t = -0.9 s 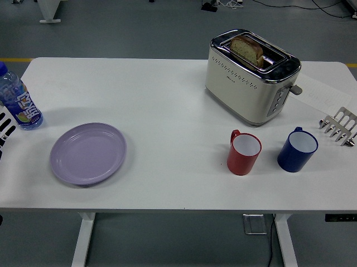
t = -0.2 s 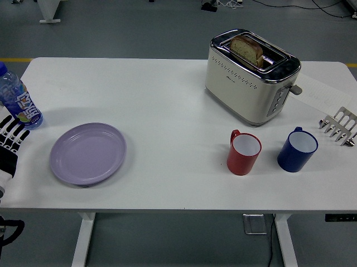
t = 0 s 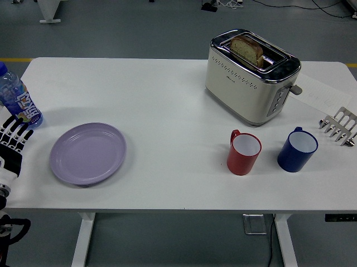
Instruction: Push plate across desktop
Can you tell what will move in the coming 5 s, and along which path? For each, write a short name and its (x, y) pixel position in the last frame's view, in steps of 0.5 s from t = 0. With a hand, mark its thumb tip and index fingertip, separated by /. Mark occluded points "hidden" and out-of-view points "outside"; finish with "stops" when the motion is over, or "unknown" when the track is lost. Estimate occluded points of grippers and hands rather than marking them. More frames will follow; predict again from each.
purple plate: (88, 154) (88, 154) (88, 154) (88, 154) (91, 155) (101, 158) (112, 160) (125, 161) (137, 162) (147, 165) (157, 166)
black and white robot hand: (0, 121)/(14, 117) (4, 125)/(27, 120) (12, 126)/(34, 122) (20, 127)/(42, 123) (27, 127)/(49, 123) (39, 127)/(60, 123) (53, 126)/(74, 122) (69, 124)/(90, 121) (82, 121)/(102, 119) (95, 121)/(115, 120) (106, 119)/(126, 120)

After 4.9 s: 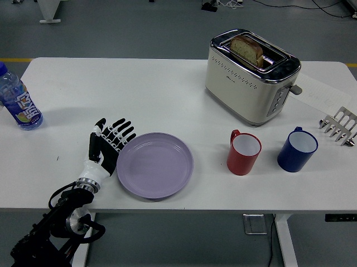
purple plate: (155, 166) (162, 168) (167, 171) (171, 174) stops
black and white robot hand: (104, 119)/(124, 120) (113, 120)/(133, 121) (117, 120)/(137, 121) (118, 118)/(138, 119) (95, 107)/(114, 107) (48, 103)/(69, 101) (5, 107)/(22, 105) (0, 113)/(7, 112) (0, 116)/(6, 115) (0, 114)/(5, 113) (0, 110)/(2, 108)

